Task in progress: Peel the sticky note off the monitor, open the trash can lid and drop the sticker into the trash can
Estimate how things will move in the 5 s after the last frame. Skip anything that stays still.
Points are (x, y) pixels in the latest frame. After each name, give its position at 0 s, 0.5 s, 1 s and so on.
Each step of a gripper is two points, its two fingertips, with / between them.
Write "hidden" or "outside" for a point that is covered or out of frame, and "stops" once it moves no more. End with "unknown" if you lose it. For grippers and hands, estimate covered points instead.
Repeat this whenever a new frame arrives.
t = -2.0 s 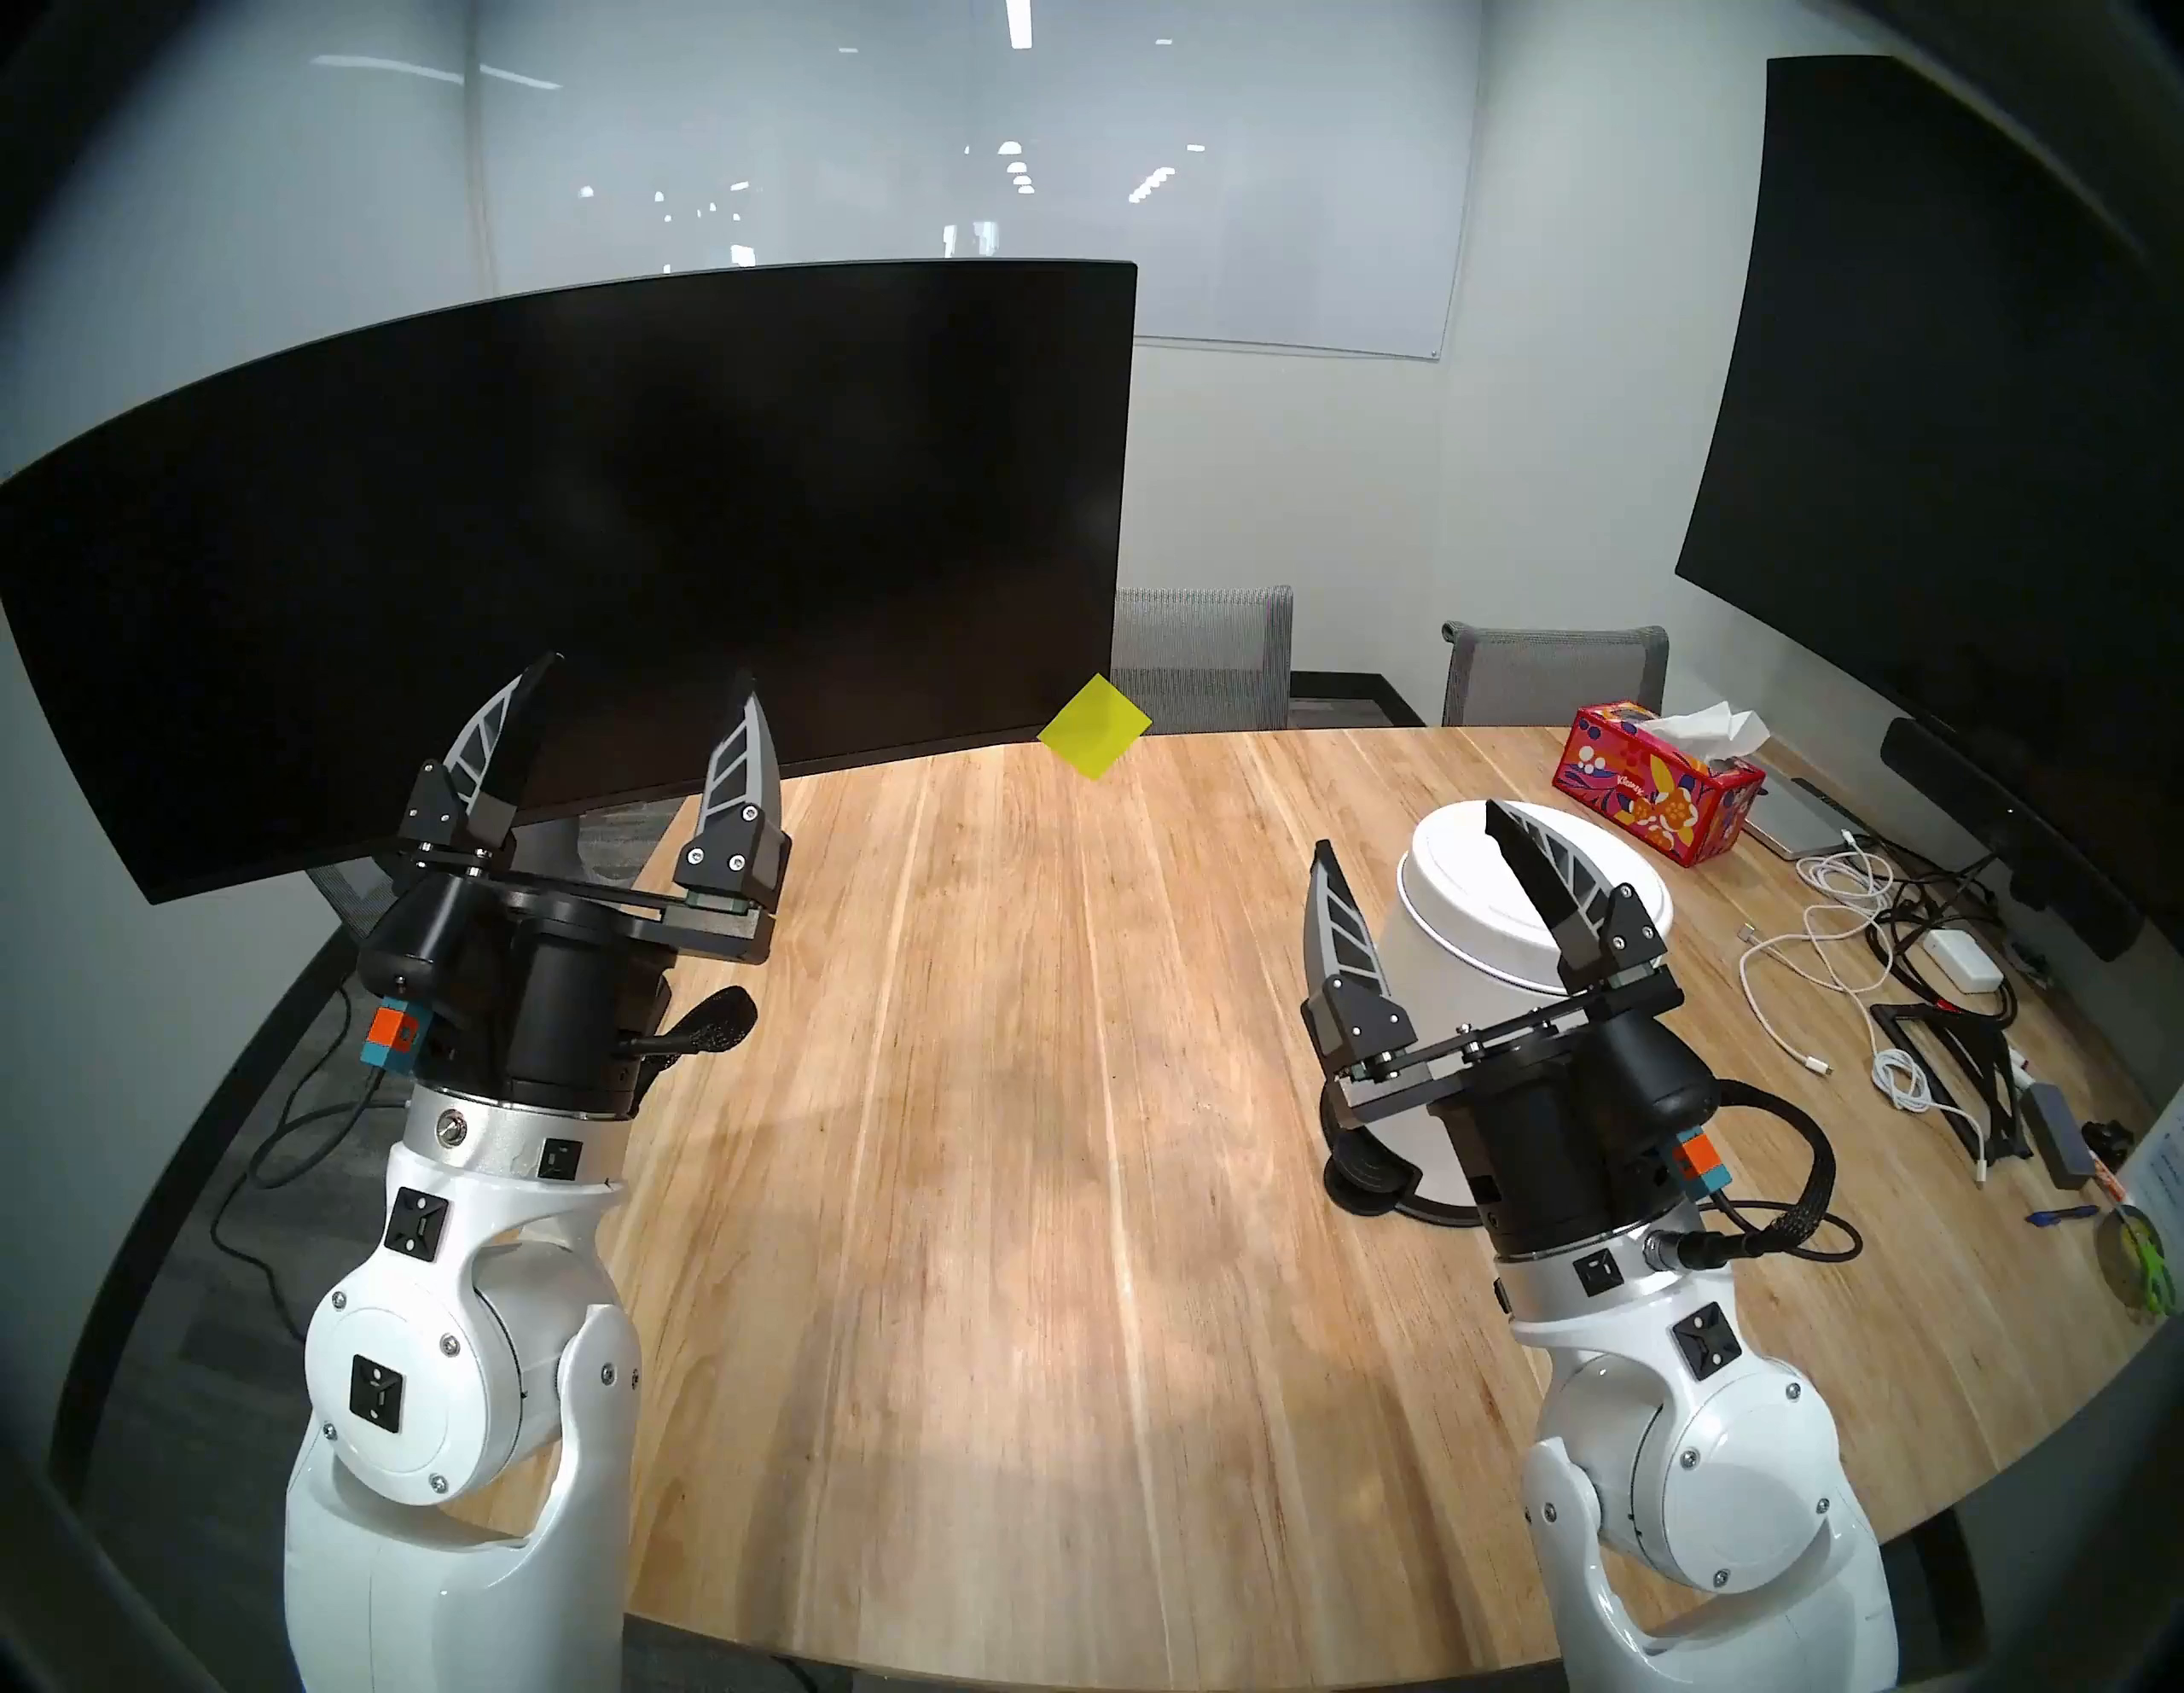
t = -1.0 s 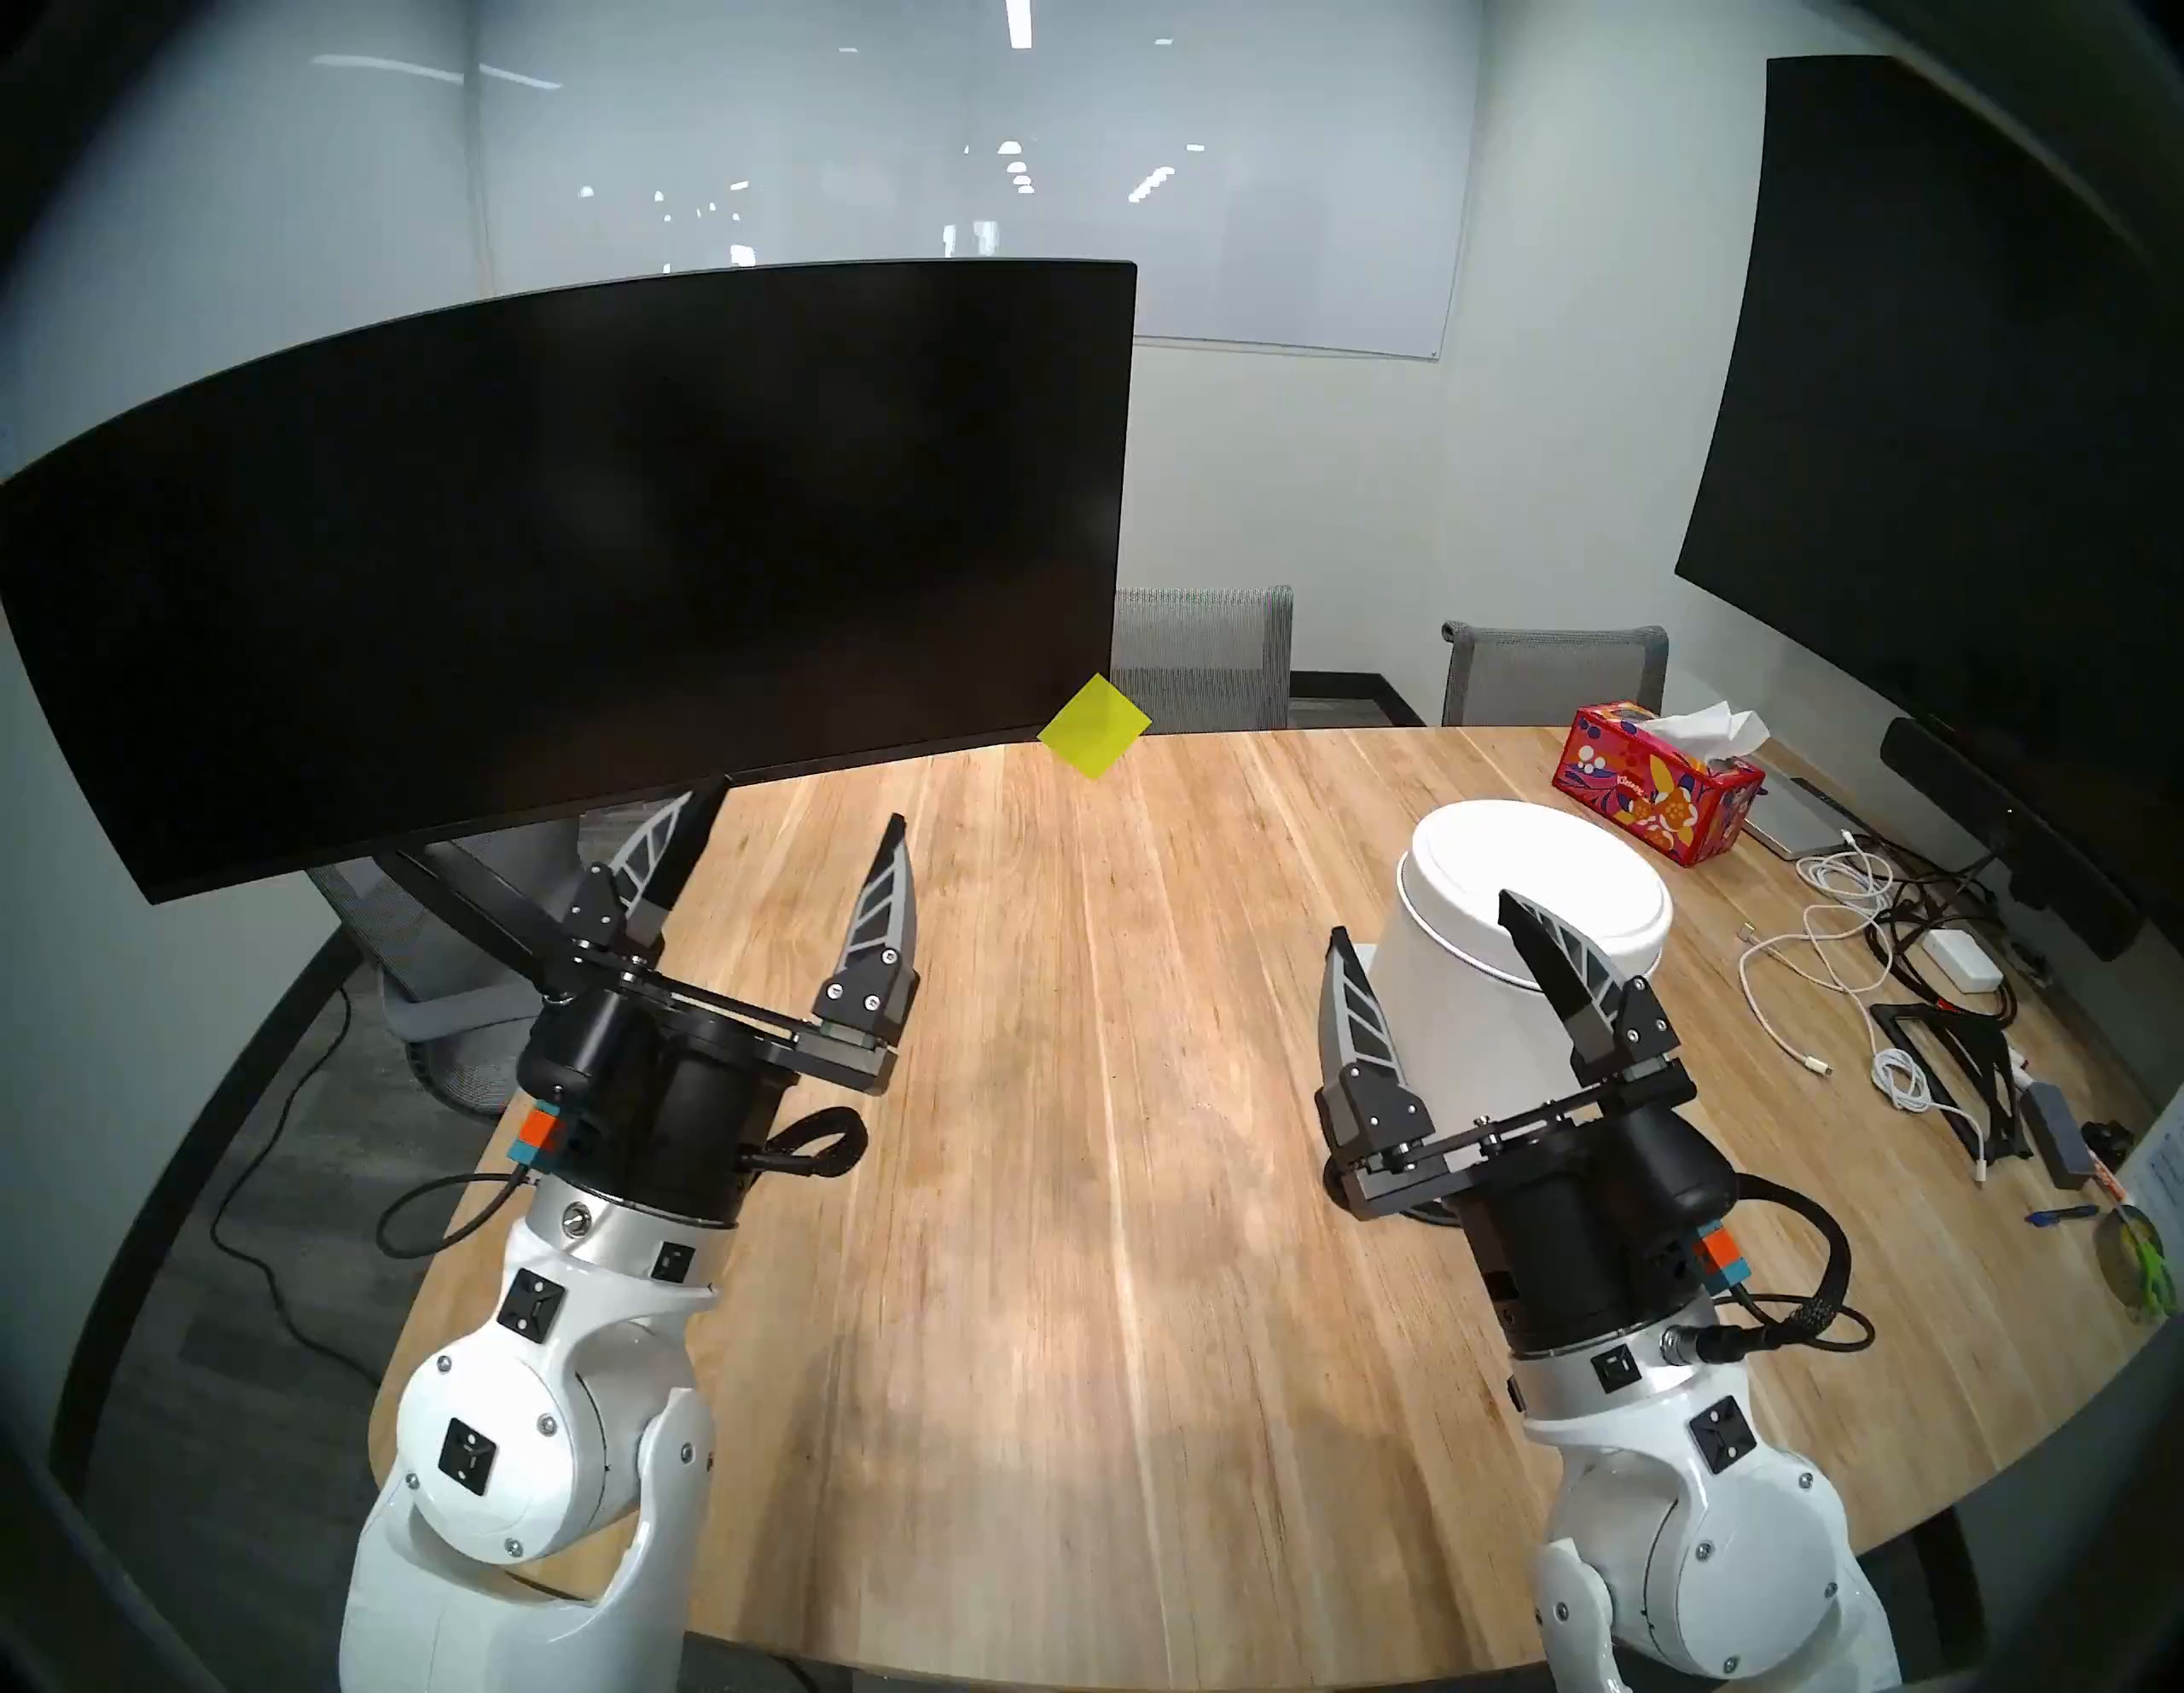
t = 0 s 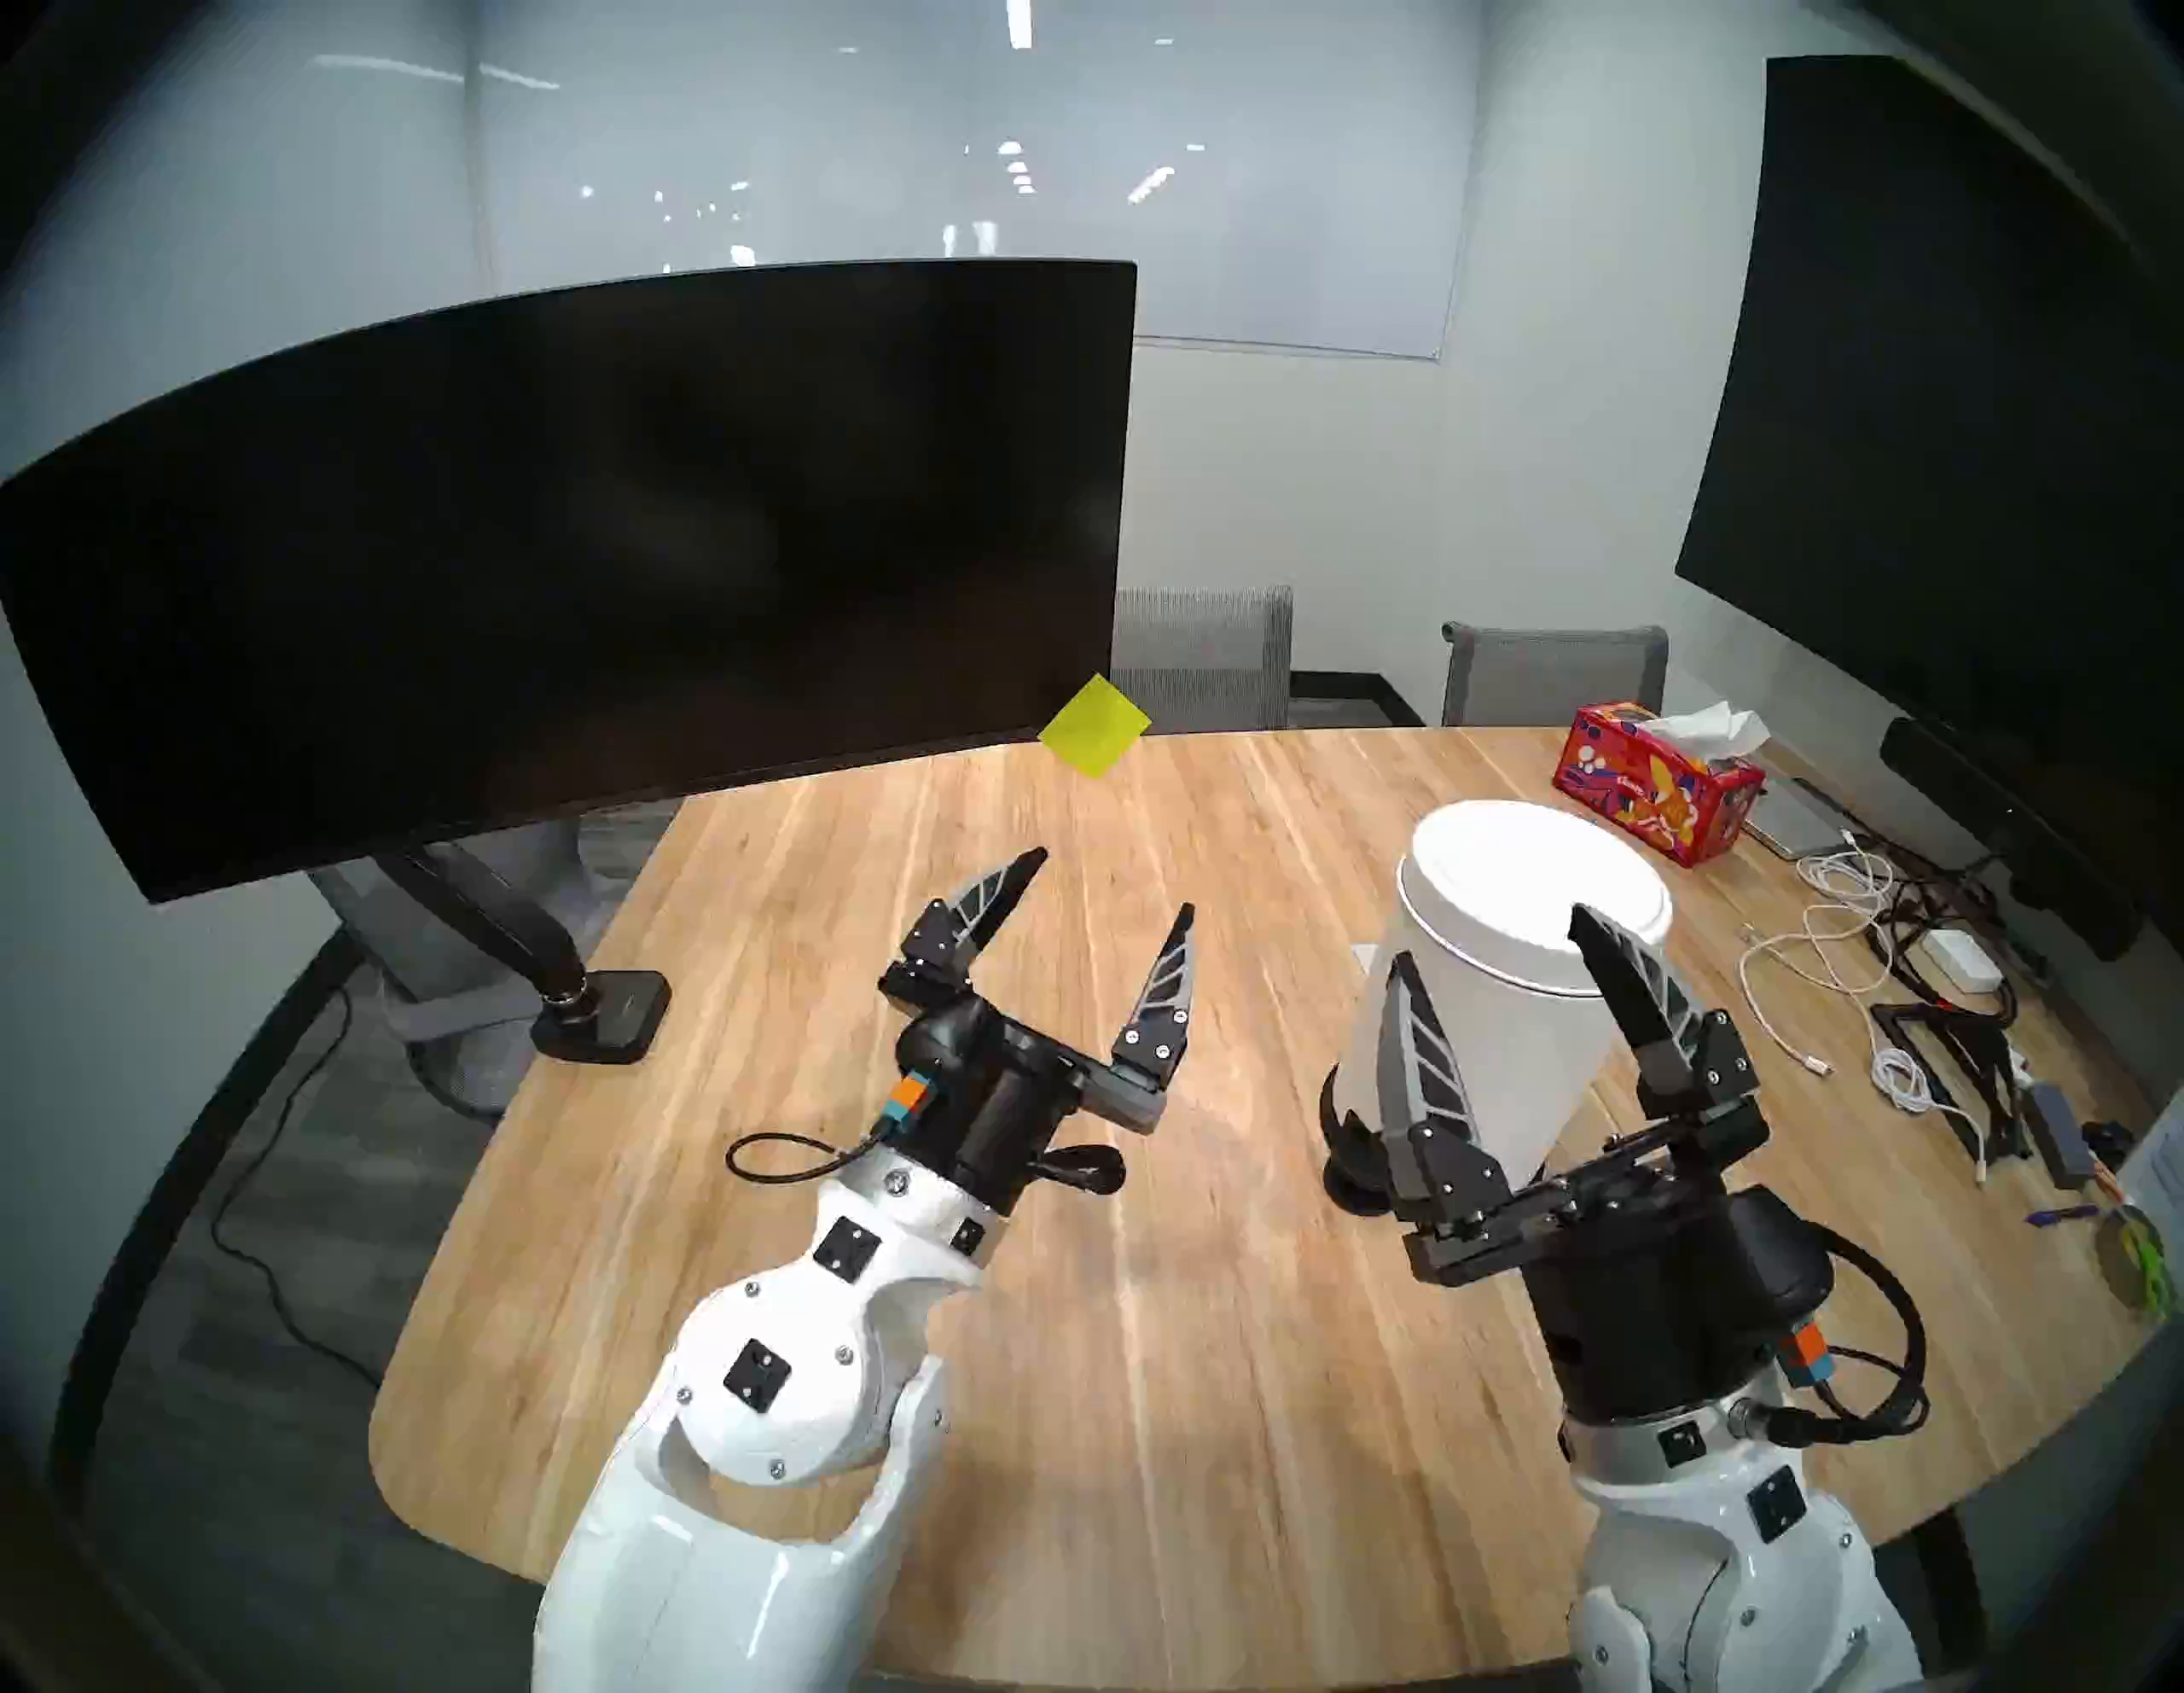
robot's left gripper: (1058, 849)/(1191, 904) (1094, 848)/(1214, 893) (1082, 827)/(1192, 854) (1064, 812)/(1166, 826) (1066, 803)/(1163, 808) (1058, 796)/(1149, 790) (1039, 784)/(1125, 771) (1033, 777)/(1117, 760) (1027, 760)/(1102, 739) (1024, 747)/(1101, 722) (1070, 747)/(1073, 747)
robot's right gripper: (1576, 909)/(1410, 959) (1623, 895)/(1452, 949) (1637, 874)/(1463, 933) (1632, 859)/(1455, 923) (1638, 843)/(1457, 910) (1666, 826)/(1484, 893) (1687, 812)/(1502, 878) (1687, 796)/(1501, 860) (1687, 784)/(1501, 847) (1679, 776)/(1494, 837) (1666, 774)/(1479, 841)

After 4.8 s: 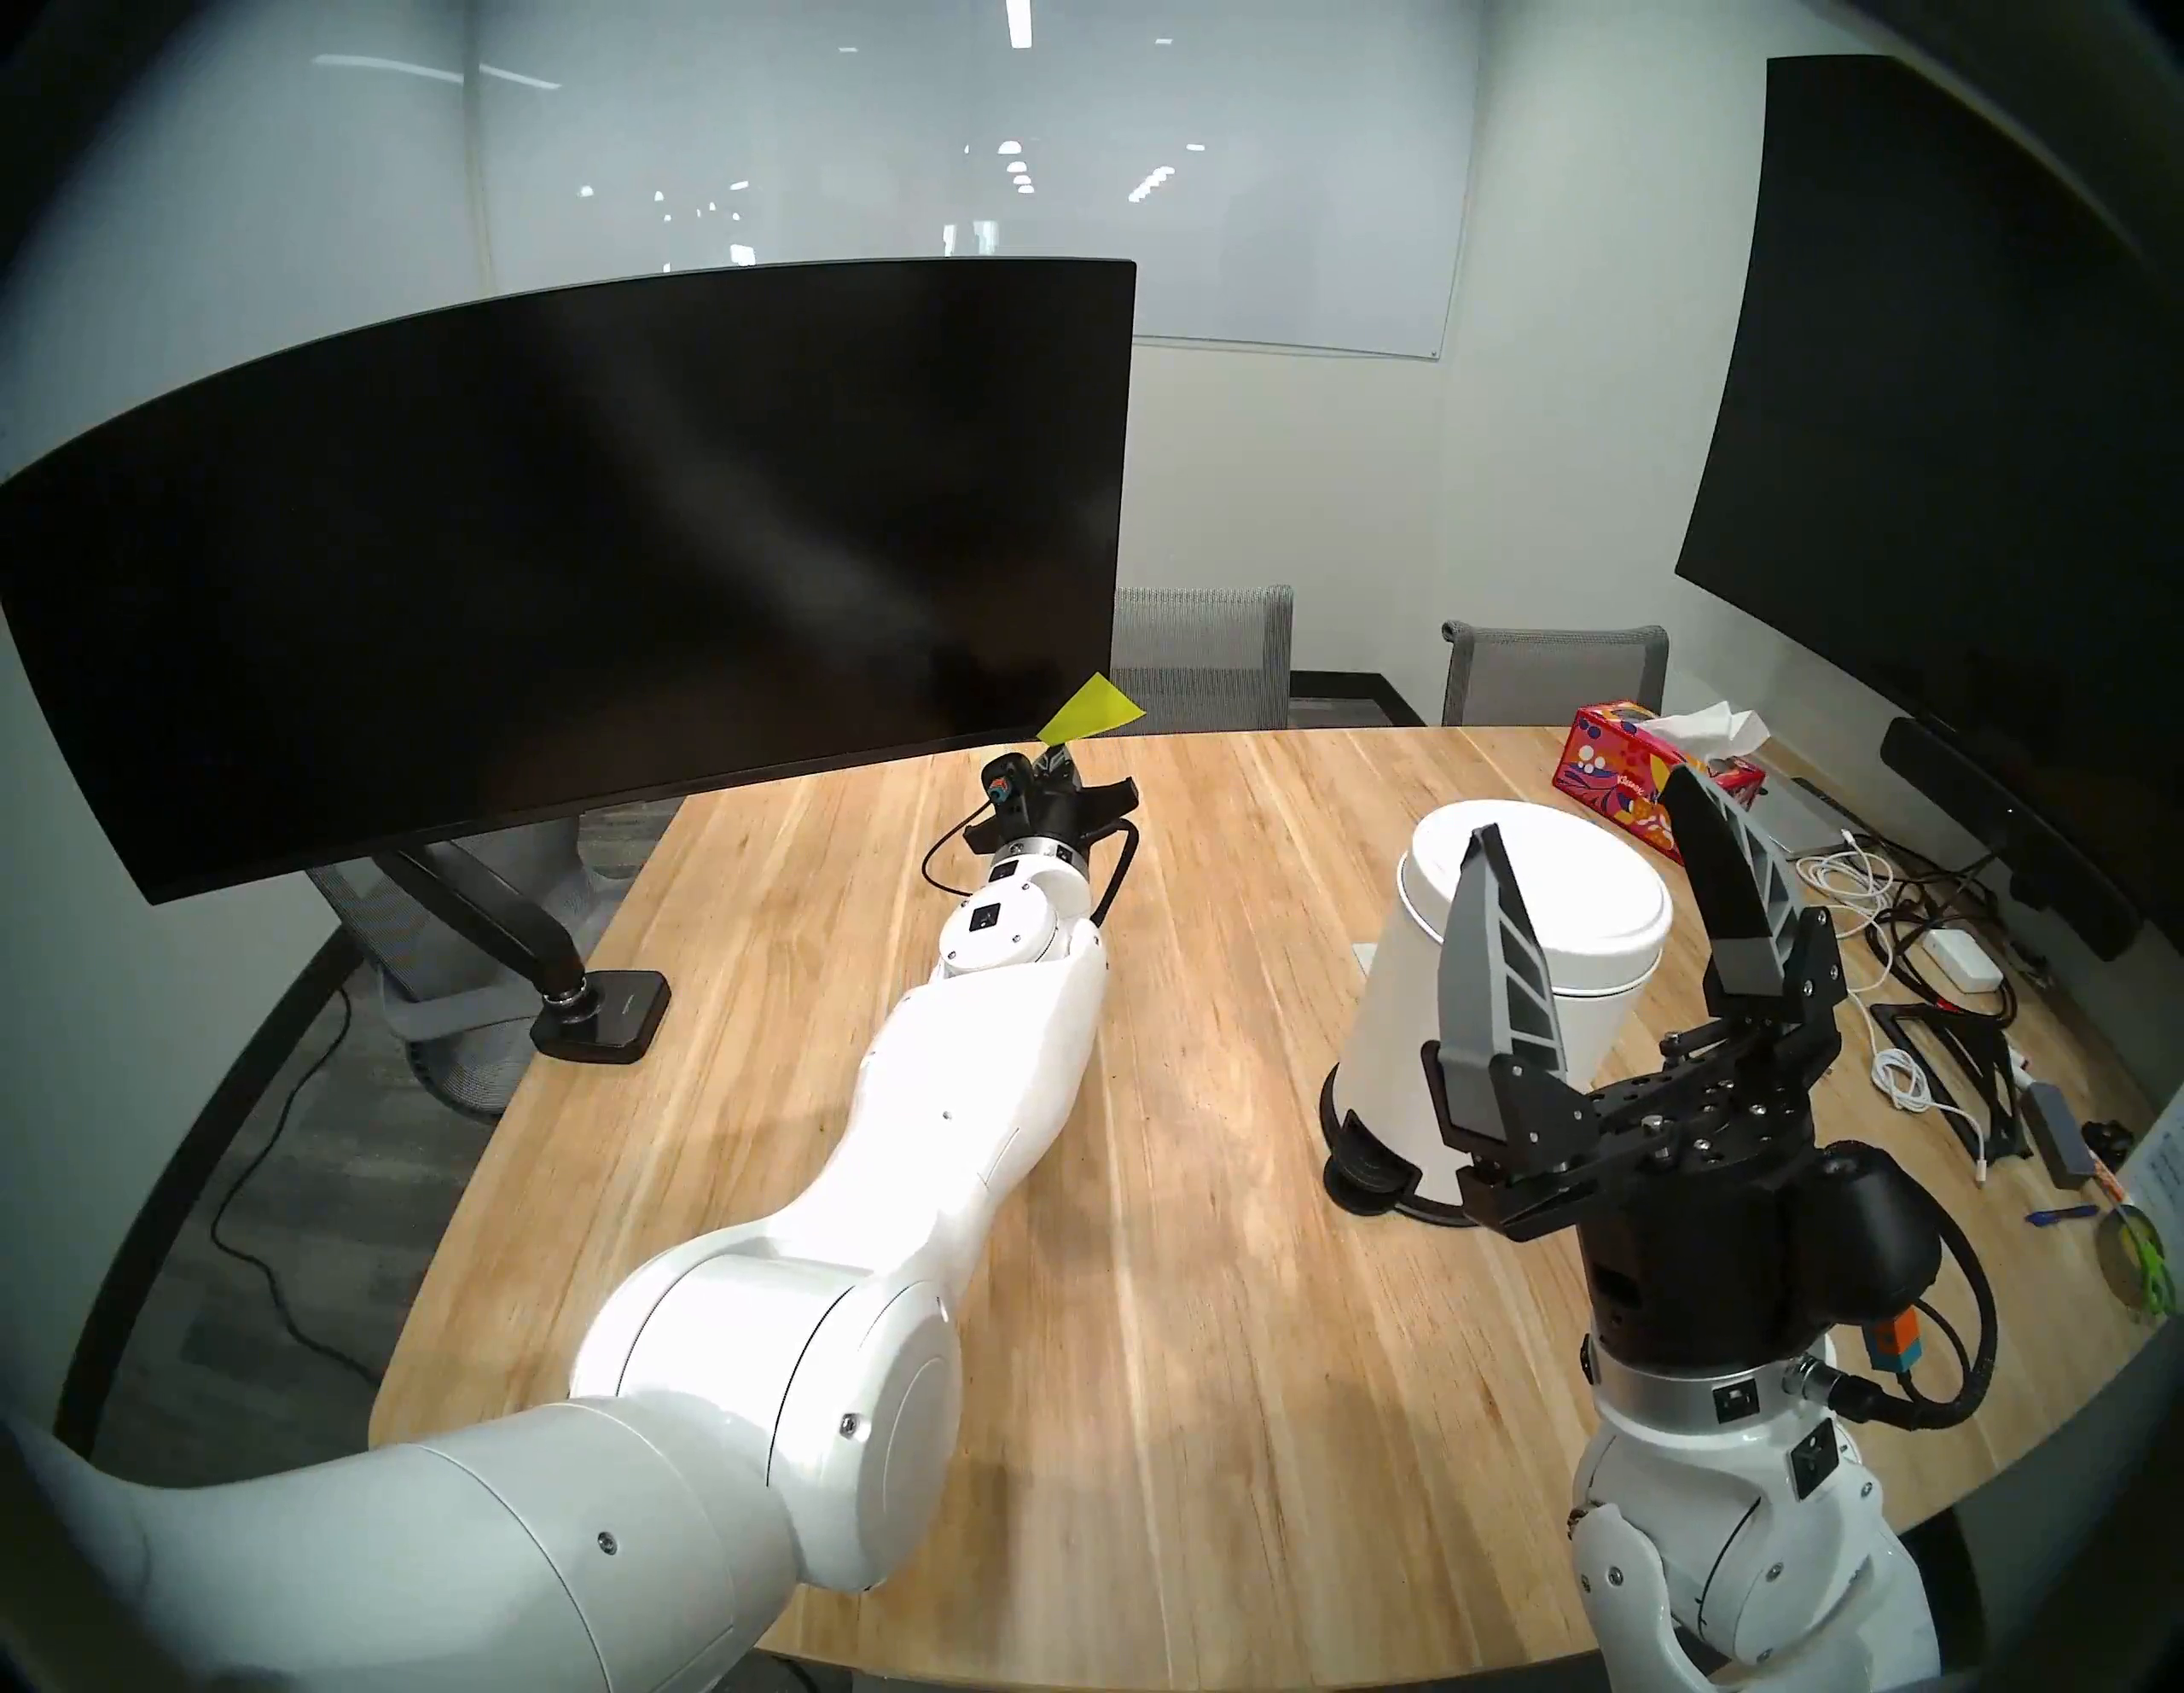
robot's left gripper: (1061, 740)/(1064, 739) (1081, 764)/(1083, 763) (1031, 790)/(1092, 775) (1031, 780)/(1110, 763) (1060, 752)/(1139, 735) (1086, 740)/(1165, 724) (1088, 735)/(1136, 725) (1055, 735)/(1112, 722) (1059, 750)/(1122, 736) (1066, 743)/(1120, 728) (1044, 756)/(1115, 734)
robot's right gripper: (1673, 773)/(1487, 837) (1654, 773)/(1465, 844) (1646, 767)/(1456, 839) (1648, 761)/(1458, 831) (1668, 758)/(1478, 826) (1694, 761)/(1502, 828) (1687, 787)/(1497, 855) (1686, 797)/(1498, 865) (1703, 799)/(1514, 865) stops

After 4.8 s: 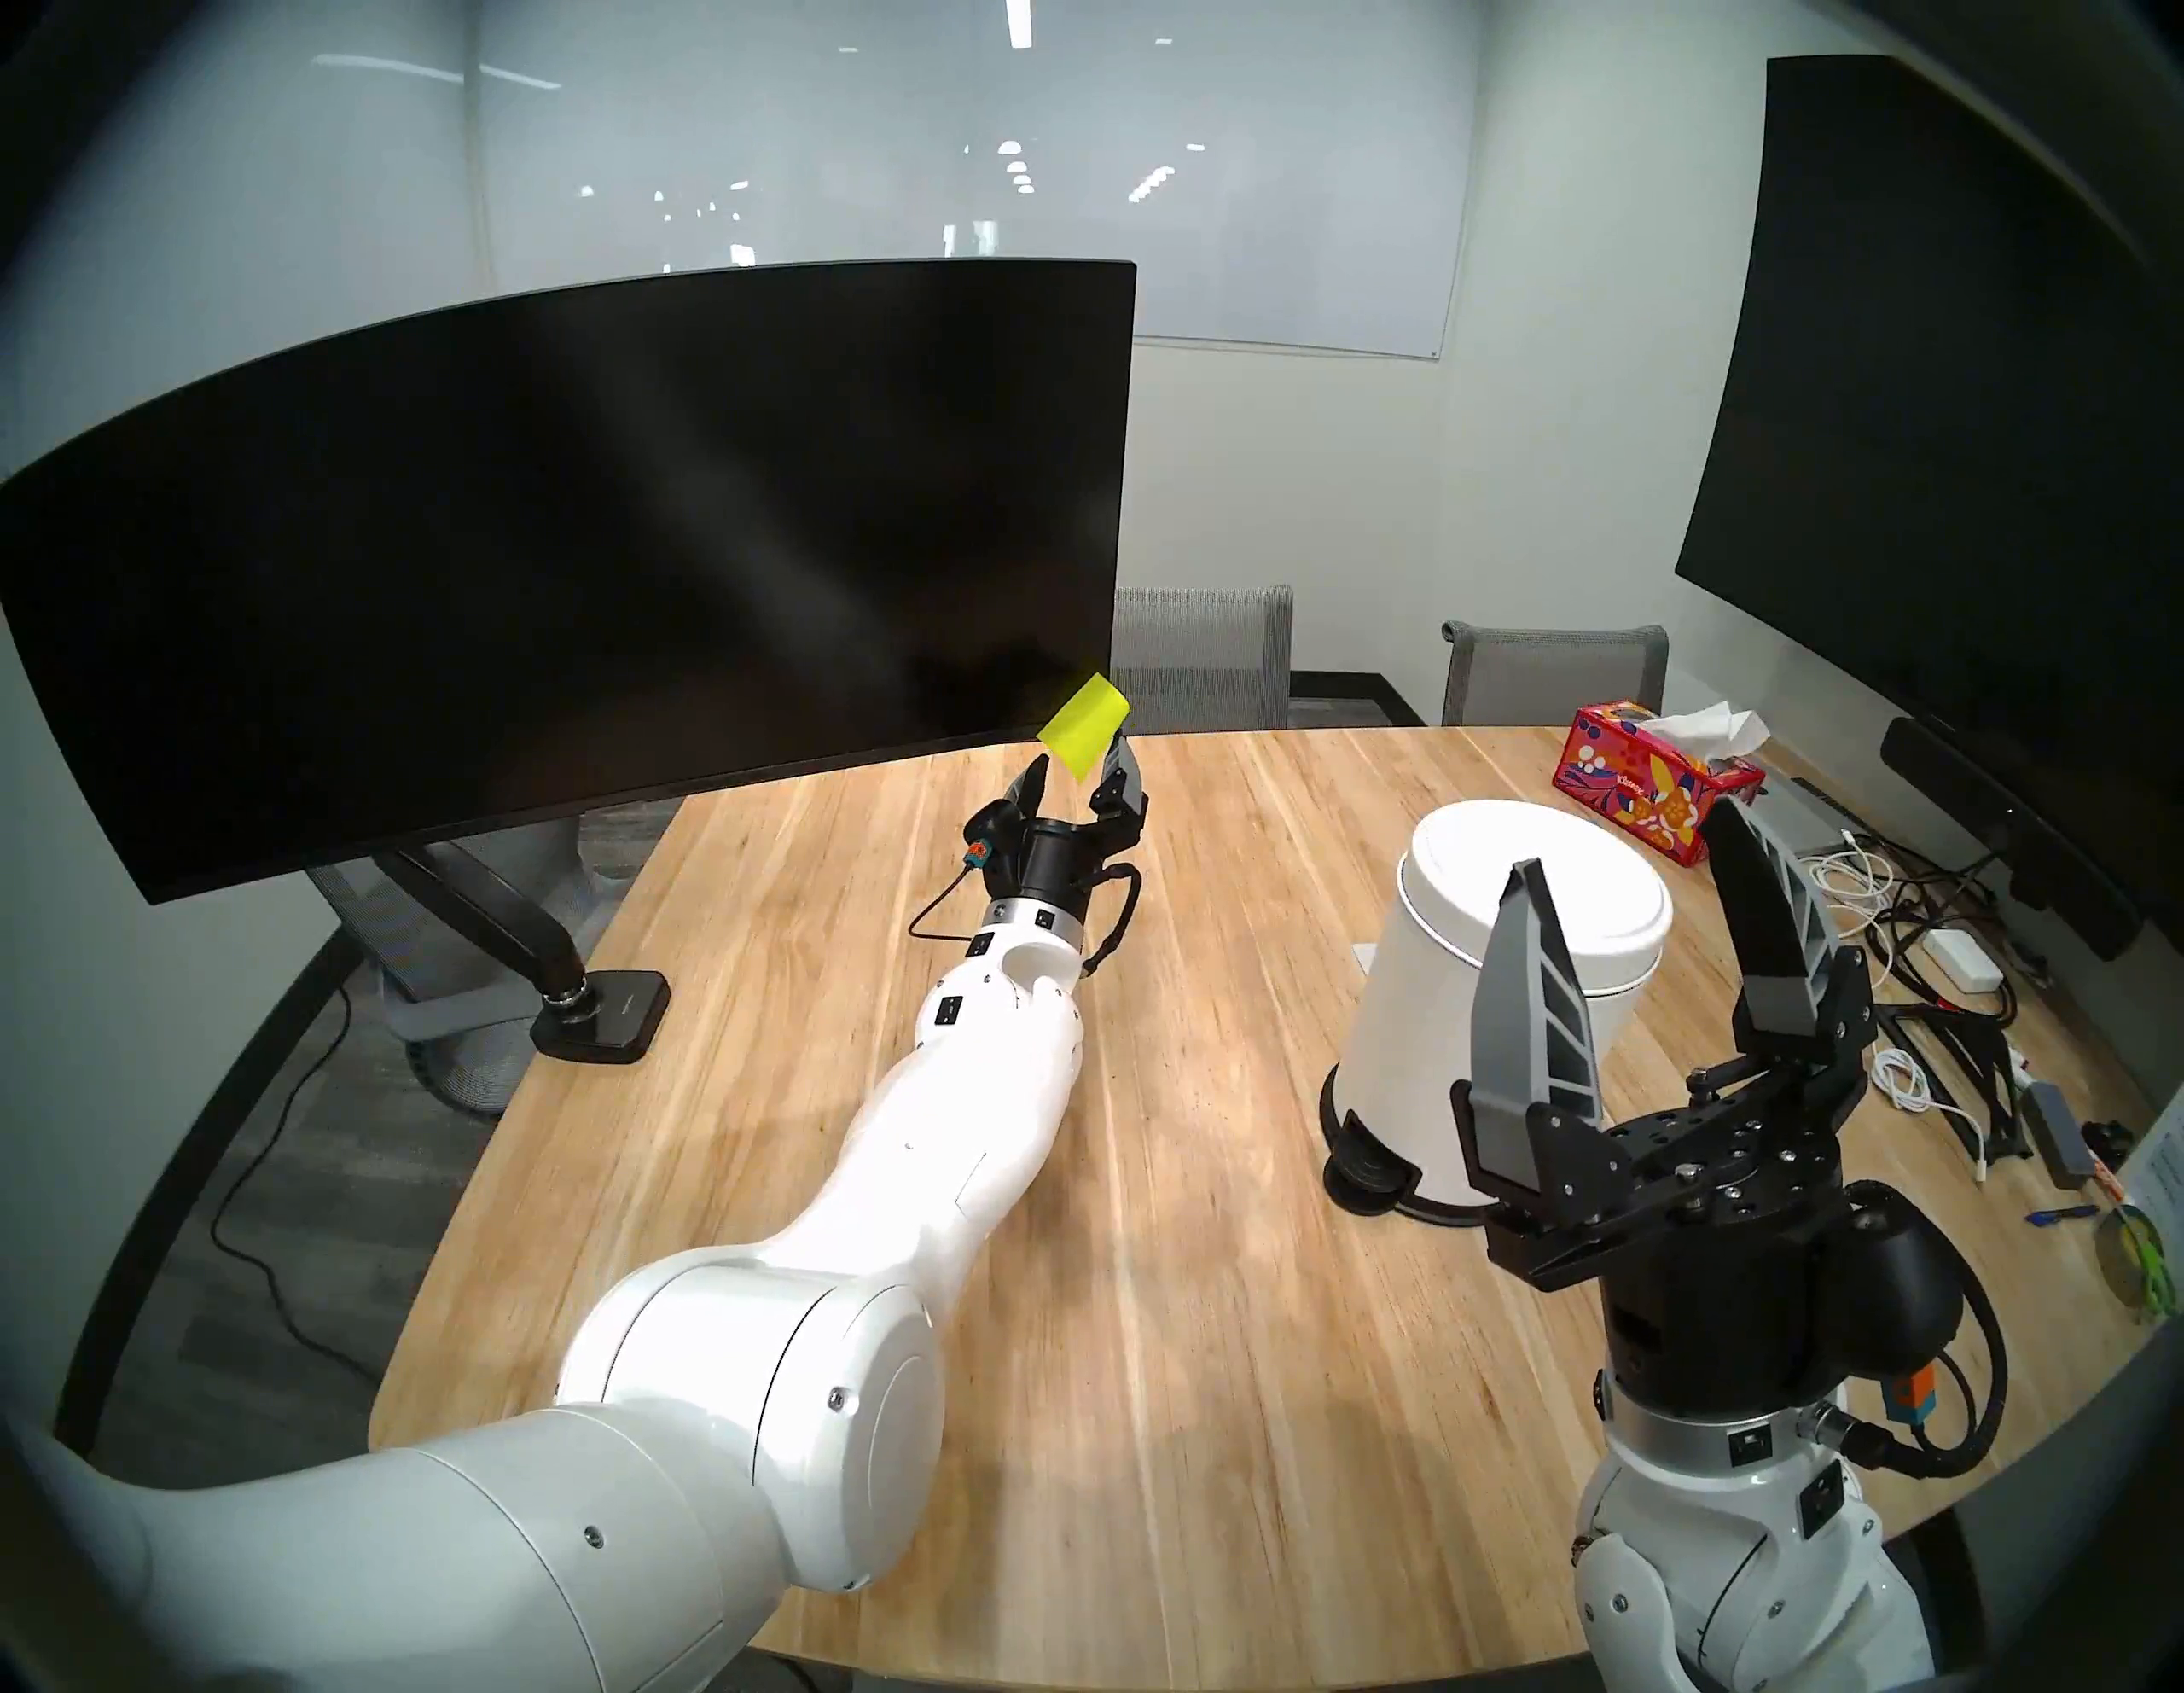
robot's left gripper: (1051, 747)/(1117, 727) (1049, 757)/(1118, 734) (1090, 732)/(1157, 707) (1081, 743)/(1147, 718) (1068, 761)/(1134, 739) (1089, 733)/(1157, 710) (1070, 758)/(1136, 734) (1063, 740)/(1129, 715) (1078, 733)/(1136, 712) (1100, 722)/(1103, 721) (1061, 771)/(1063, 770)
robot's right gripper: (1716, 805)/(1529, 870) (1704, 801)/(1516, 870) (1722, 800)/(1532, 871) (1755, 812)/(1567, 880) (1770, 809)/(1584, 876) (1787, 800)/(1603, 867) (1779, 793)/(1597, 861) (1758, 785)/(1578, 853) stops

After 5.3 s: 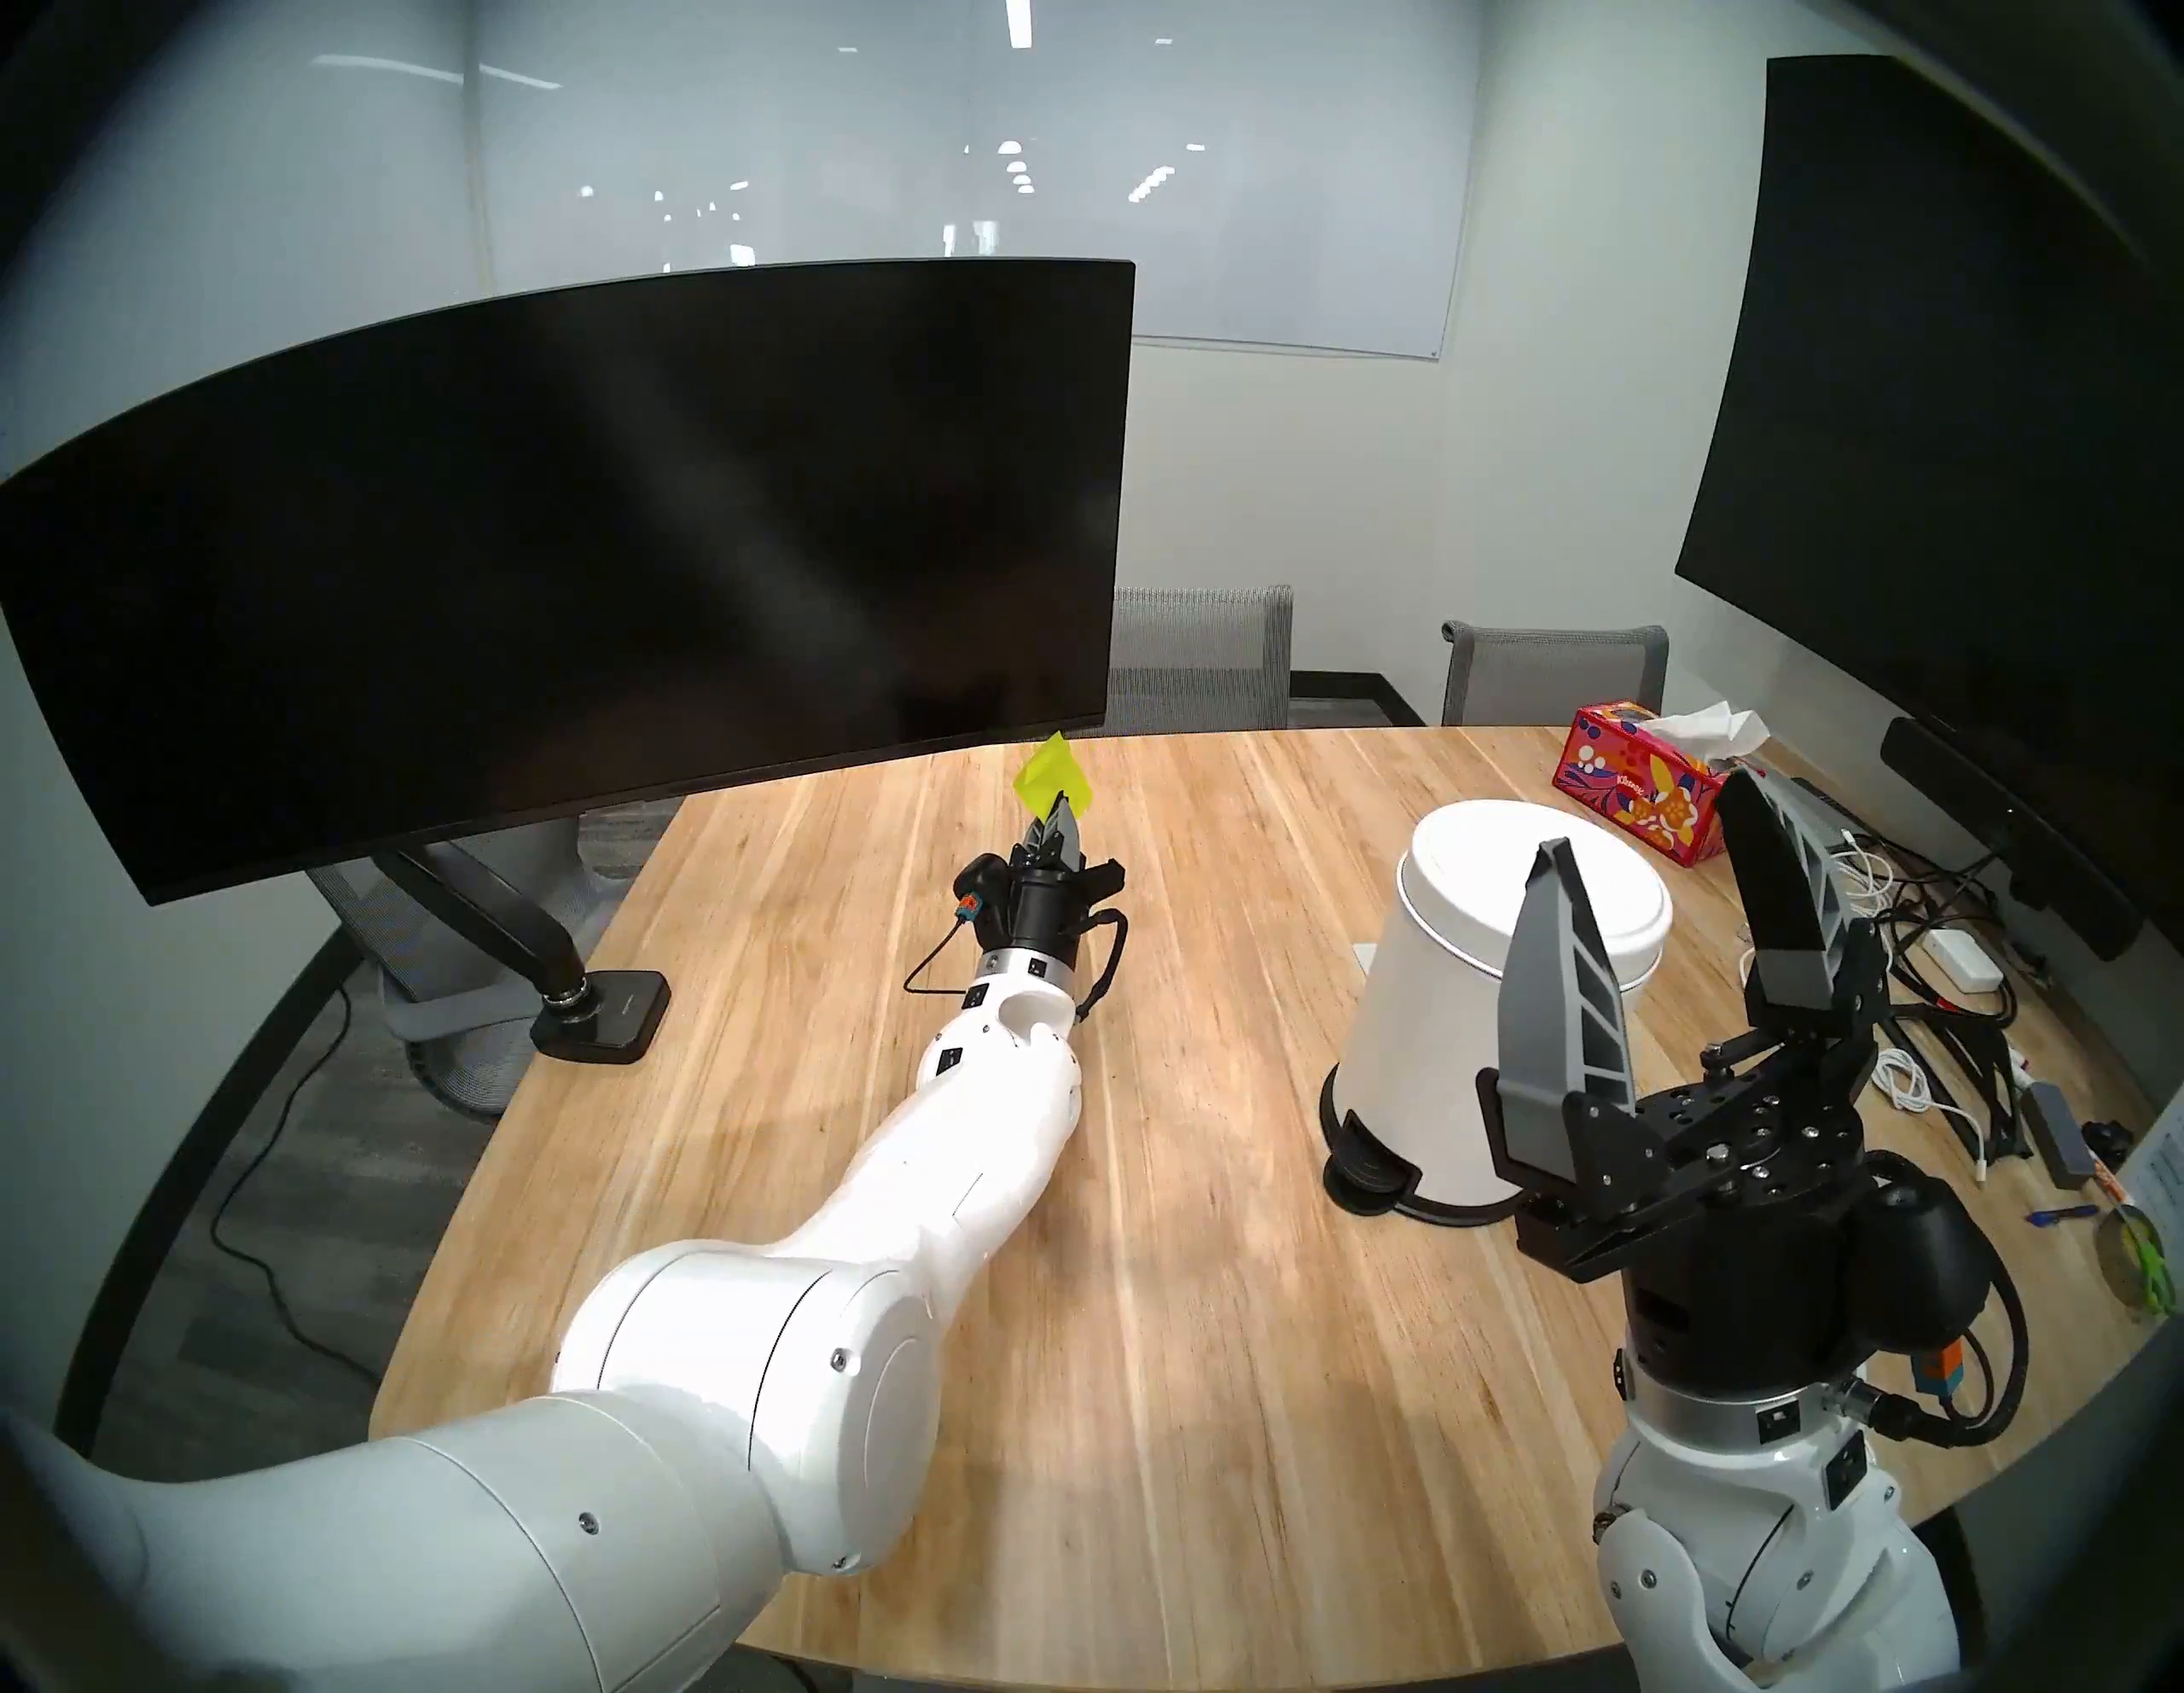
yellow sticky note: (1054, 782) (1014, 775) (952, 713) (915, 703) (867, 719) (819, 734) (844, 769) (888, 819) (895, 848) (992, 963) (1080, 1034)
robot's left gripper: (1060, 792)/(1063, 791) (1020, 784)/(1023, 784) (959, 719)/(962, 719) (918, 707)/(922, 708) (867, 723)/(871, 725) (830, 735)/(834, 737) (846, 766)/(850, 769) (912, 824)/(916, 828) (909, 840)/(913, 845) (1004, 952)/(1007, 959) (1094, 1054)/(1097, 1061)
robot's right gripper: (1730, 778)/(1553, 852) (1653, 807)/(1485, 877) (1574, 842)/(1414, 907) (1509, 910)/(1369, 964) (1412, 963)/(1407, 965) (1369, 1006)/(1364, 1008) (1348, 1051)/(1343, 1053) (1381, 1077)/(1376, 1079) (1431, 1117)/(1427, 1118) (1453, 1162)/(1449, 1163) (1406, 1200)/(1402, 1202)

